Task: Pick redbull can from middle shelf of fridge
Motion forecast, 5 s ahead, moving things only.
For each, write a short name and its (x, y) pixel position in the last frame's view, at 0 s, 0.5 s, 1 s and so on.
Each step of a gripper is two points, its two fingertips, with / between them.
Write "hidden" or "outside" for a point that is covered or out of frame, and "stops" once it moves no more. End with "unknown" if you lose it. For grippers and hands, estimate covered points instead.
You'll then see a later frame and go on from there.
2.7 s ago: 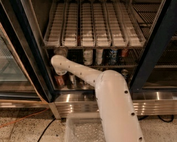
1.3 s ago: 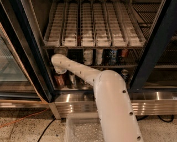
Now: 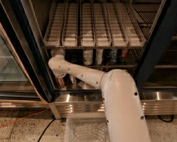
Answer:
robot gripper: (55, 42)/(65, 42) (55, 41)/(65, 41) (57, 42)/(67, 42) (59, 46)/(69, 46) (61, 47)/(67, 47) (62, 49)/(64, 49) (60, 50)/(63, 50) (59, 51)/(61, 51) (56, 52)/(59, 52) (60, 57)/(62, 57) (63, 63)/(65, 62)

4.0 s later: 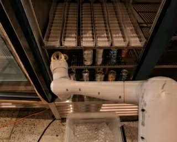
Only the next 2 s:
robot gripper: (56, 52)/(59, 52) (60, 57)/(62, 57) (63, 63)/(65, 62) (69, 66)/(71, 66) (72, 66)/(74, 66)

